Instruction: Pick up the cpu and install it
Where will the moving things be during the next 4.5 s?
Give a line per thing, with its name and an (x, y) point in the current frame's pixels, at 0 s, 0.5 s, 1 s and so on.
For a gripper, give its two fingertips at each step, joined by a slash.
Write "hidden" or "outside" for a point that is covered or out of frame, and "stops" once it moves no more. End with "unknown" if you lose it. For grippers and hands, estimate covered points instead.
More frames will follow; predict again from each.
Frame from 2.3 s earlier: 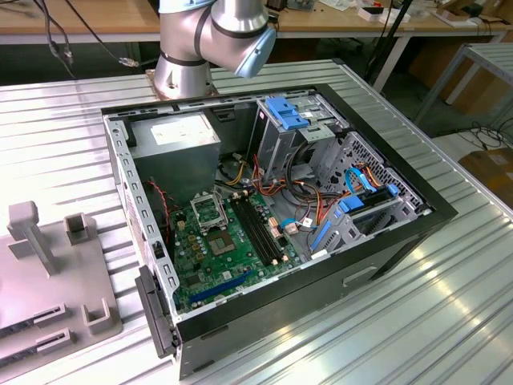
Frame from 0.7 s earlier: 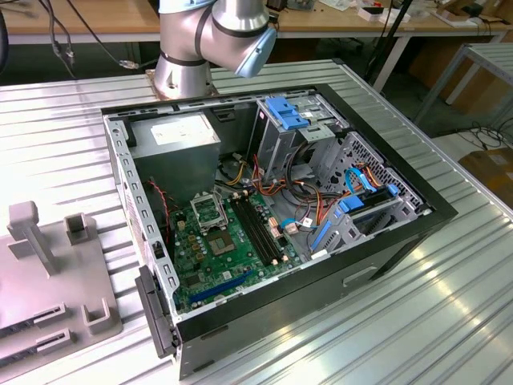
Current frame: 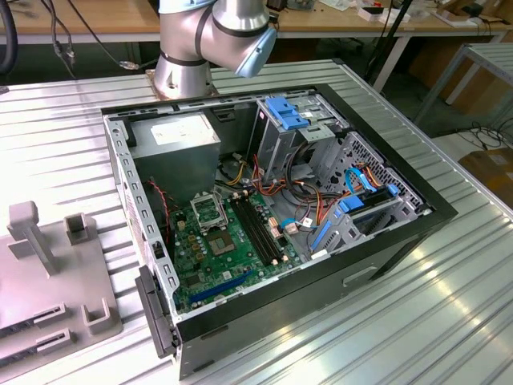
square silver CPU chip: hidden hidden hidden hidden hidden hidden (8, 187) (15, 186) (22, 184) (29, 183)
gripper: outside outside outside outside (11, 188)/outside (22, 186)/outside (30, 184)/outside (37, 183)/outside (45, 182)/outside (51, 180)/(6, 189)

